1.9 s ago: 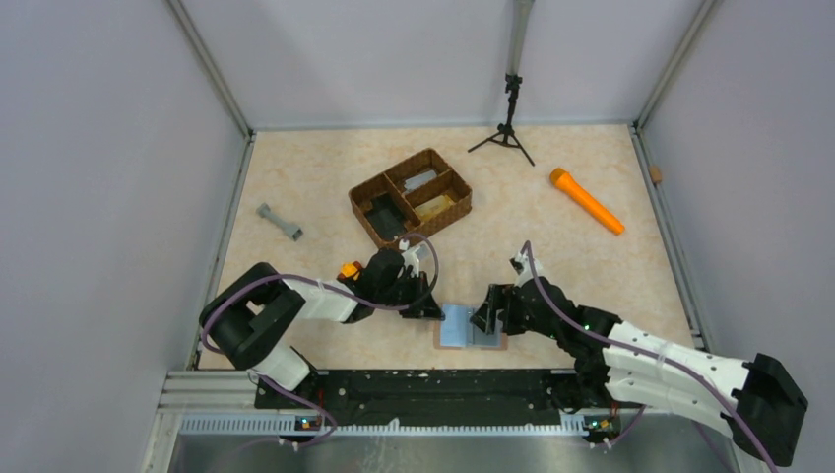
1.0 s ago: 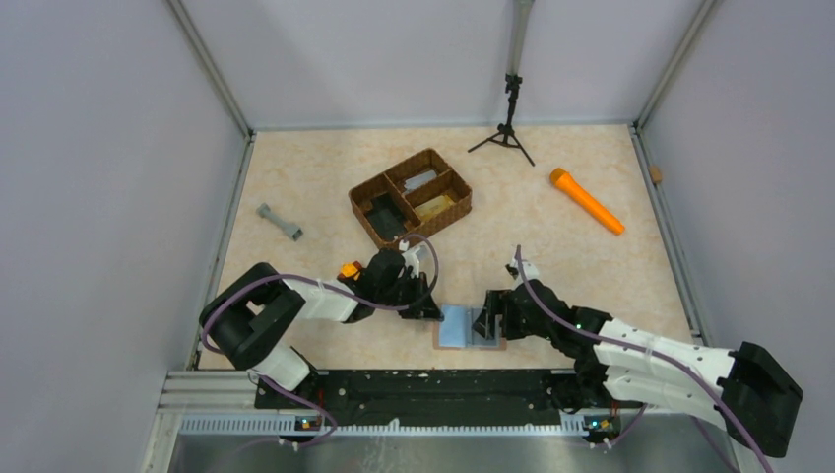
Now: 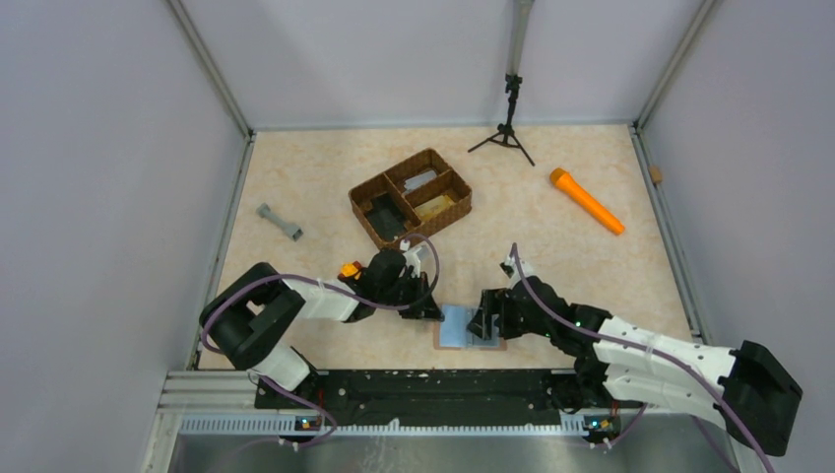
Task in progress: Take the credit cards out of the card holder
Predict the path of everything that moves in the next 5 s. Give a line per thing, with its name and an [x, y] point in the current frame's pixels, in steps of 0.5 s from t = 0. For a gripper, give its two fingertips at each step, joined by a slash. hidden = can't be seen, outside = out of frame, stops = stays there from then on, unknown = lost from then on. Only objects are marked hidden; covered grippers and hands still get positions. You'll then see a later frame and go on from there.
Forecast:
robot's right gripper: [468, 327]/[492, 323] [456, 326]/[478, 322] [449, 332]/[469, 327] [468, 322]/[490, 318] [469, 328]/[491, 325] [464, 326]/[483, 322] [458, 331]/[474, 327] [444, 333]/[462, 329] [441, 333]/[459, 329] [437, 330]/[457, 326] [442, 326]/[462, 321]

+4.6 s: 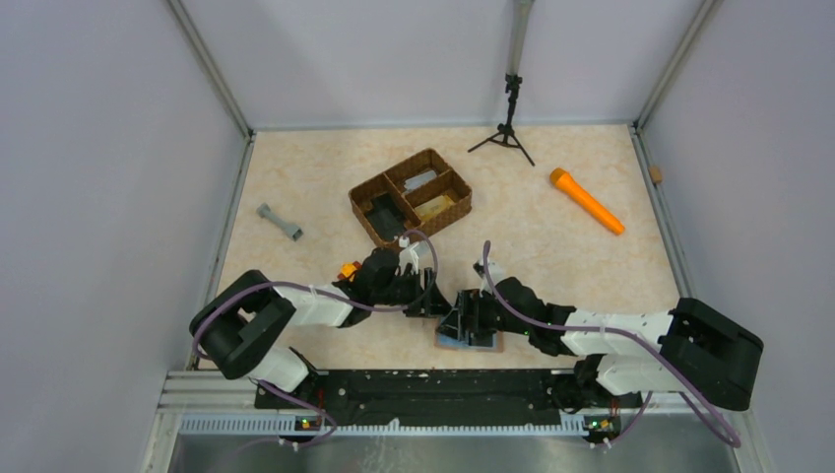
brown card holder with blue sleeves: [468, 328] [468, 328] [468, 327] [471, 317] [468, 300] [464, 296] stops
black credit card: [481, 329] [481, 329] [483, 328] [485, 317] [483, 299] [479, 295] [477, 296] [479, 297] [478, 298] stops
robot's left gripper: [446, 315]/[456, 314] [444, 316]/[447, 316] [447, 316]/[447, 316] [450, 306]/[450, 306] [444, 286]/[444, 286] [439, 286]/[439, 286] [437, 287]/[437, 287] [420, 290]/[429, 290] [424, 287]/[431, 289] [458, 303]/[464, 304] [459, 296]/[464, 297]
robot's right gripper: [437, 329]/[456, 325] [444, 323]/[466, 318] [480, 317]/[506, 316] [481, 315]/[506, 318] [490, 298]/[508, 301] [489, 298]/[493, 297] [489, 297]/[489, 297] [491, 297]/[491, 297] [491, 300]/[491, 300] [486, 300]/[486, 300] [484, 299]/[484, 299]

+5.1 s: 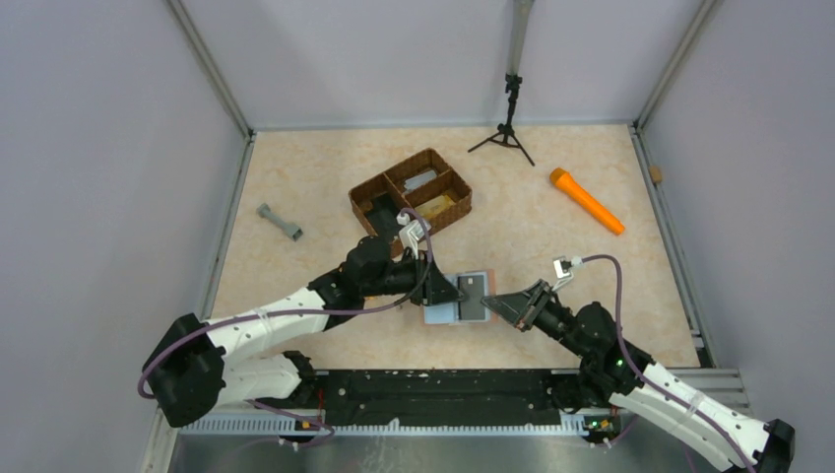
brown card holder with blue sleeves: [458, 298] [459, 298] [458, 293] [459, 290] [462, 289] [465, 289] [483, 286] [502, 279] stops
black credit card: [471, 298] [471, 298] [472, 294] [469, 290] [459, 287] [449, 284] [425, 263] [395, 232] [386, 220] stops
robot's left gripper: [459, 295]/[464, 297] [457, 298]/[462, 299] [461, 295]/[463, 296] [459, 292]/[459, 292] [462, 294]/[462, 294] [452, 291]/[452, 291] [421, 273]/[421, 273] [392, 226]/[392, 226] [393, 203]/[393, 203] [391, 209]/[391, 209] [379, 212]/[391, 207]
robot's right gripper: [484, 299]/[484, 299] [484, 299]/[484, 299] [484, 295]/[484, 295] [486, 292]/[486, 292] [479, 292]/[479, 292] [489, 292]/[489, 292] [507, 289]/[507, 289] [525, 284]/[525, 284] [517, 285]/[517, 285] stops

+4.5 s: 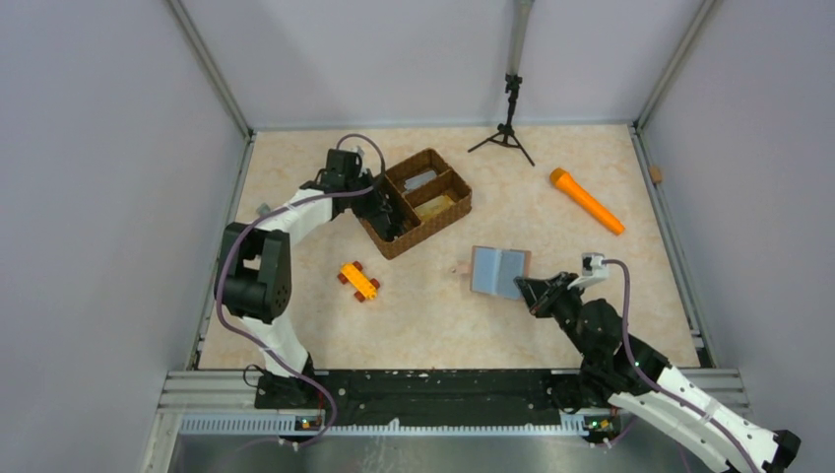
brown card holder with blue sleeves: [500, 272] [498, 274] [489, 274] [467, 280] [454, 286] [453, 289] [454, 293] [455, 298] [456, 302] [457, 307] [458, 311]
robot's left gripper: [390, 209]/[390, 209] [377, 213]/[390, 207] [370, 214]/[398, 208] [407, 263]/[423, 264] [423, 268]/[435, 269] [439, 285]/[439, 285] [444, 303]/[444, 303] stops
robot's right gripper: [518, 278]/[518, 278] [518, 279]/[518, 279] [509, 278]/[509, 278] [489, 282]/[489, 282] [480, 289]/[480, 289] [478, 293]/[486, 294] [482, 299]/[502, 299] [474, 320]/[490, 320] [469, 319]/[482, 319] [460, 319]/[473, 318] [457, 314]/[467, 314]

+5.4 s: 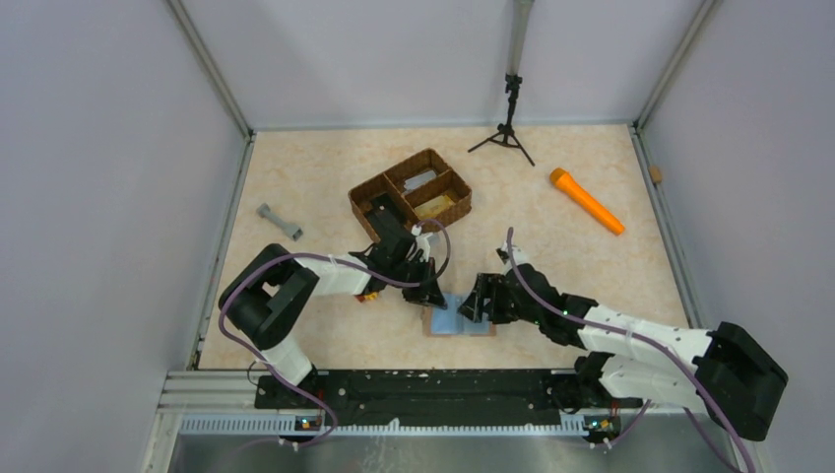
robot's right gripper: [459, 309]/[480, 308] [459, 313]/[480, 312] [444, 314]/[462, 313] [461, 312]/[482, 310] [447, 311]/[466, 310] [441, 317]/[455, 315] [465, 314]/[483, 312] [468, 323]/[487, 323] [469, 320]/[479, 319] [461, 317]/[469, 318] [455, 325]/[465, 325]

